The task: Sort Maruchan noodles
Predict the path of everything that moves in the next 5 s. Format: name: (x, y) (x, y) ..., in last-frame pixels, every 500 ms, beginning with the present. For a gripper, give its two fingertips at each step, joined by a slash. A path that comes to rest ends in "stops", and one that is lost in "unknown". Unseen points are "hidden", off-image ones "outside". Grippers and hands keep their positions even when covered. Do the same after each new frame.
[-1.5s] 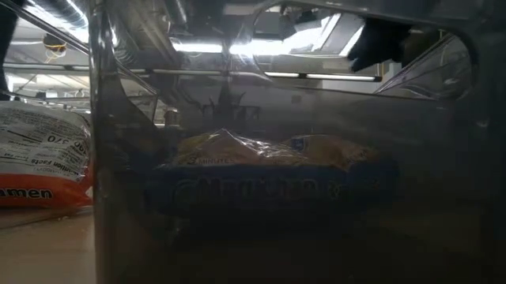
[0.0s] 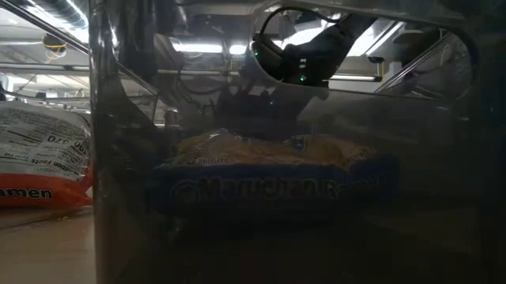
left gripper: outside outside outside outside (162, 129)/(182, 118) (162, 142)/(180, 136) (164, 149)/(184, 145) (164, 154)/(186, 150) (164, 154)/(186, 150) (167, 142)/(188, 134) (175, 118)/(194, 109)
right gripper: (233, 158)/(273, 158) (228, 151)/(268, 151) (223, 145)/(263, 145) (223, 147)/(263, 147) (226, 156)/(265, 156) (229, 166)/(265, 166) (227, 166)/(257, 166) (227, 166)/(250, 166) (230, 166)/(244, 166) (233, 160)/(244, 160) (228, 130)/(239, 130)

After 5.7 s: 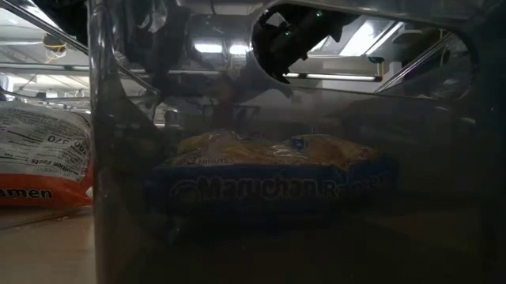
blue soy sauce ramen packet: (220, 91) (214, 82) (210, 68) (207, 39) hidden (273, 3) (270, 20) (272, 38) (274, 57) (275, 75) (277, 82)
left gripper: (174, 106)/(196, 99) (174, 106)/(195, 99) (172, 103)/(192, 95) (164, 91)/(182, 79) outside outside outside outside outside outside outside
right gripper: (215, 96)/(226, 96) (212, 88)/(223, 88) (209, 75)/(220, 75) (227, 47)/(238, 46) (305, 43)/(311, 38) (318, 52)/(315, 36) (321, 57)/(317, 39) (321, 55)/(317, 38) (320, 53)/(317, 37) (320, 51)/(316, 35) (321, 51)/(322, 42)

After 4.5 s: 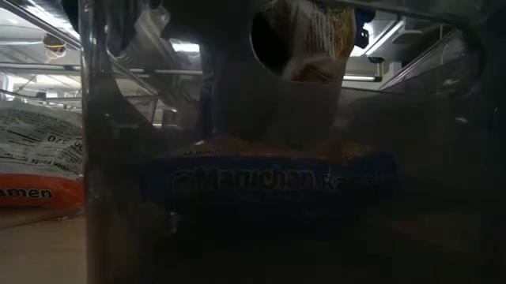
blue soy sauce ramen packet: (275, 75) (277, 82) (279, 89) (281, 93) stops
right gripper: (320, 51)/(316, 35) (321, 51)/(322, 42) (322, 51)/(328, 48) (323, 50)/(338, 50) (324, 47)/(348, 47) outside outside outside outside outside outside

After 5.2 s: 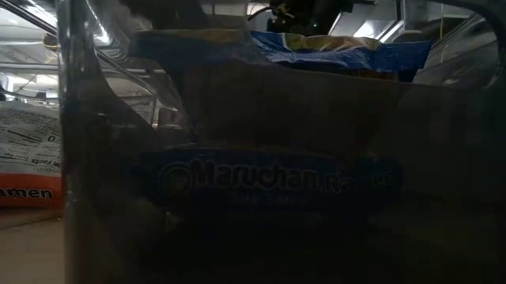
left gripper: outside outside outside outside (165, 108)/(188, 101) (166, 118)/(190, 112) (167, 128)/(191, 124) (168, 130)/(191, 126) (168, 130)/(191, 126) (168, 130)/(191, 126) (169, 118)/(190, 112)

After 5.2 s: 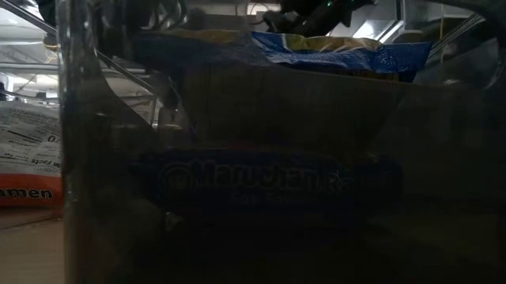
clear plastic bin: (285, 142) (285, 142) (285, 142) (285, 142) (285, 142) (285, 142) (285, 142) (288, 142) (292, 142) (296, 142) (297, 142)
blue soy sauce ramen packet: hidden hidden hidden (241, 8) hidden hidden hidden hidden (296, 63) (305, 103) (308, 132)

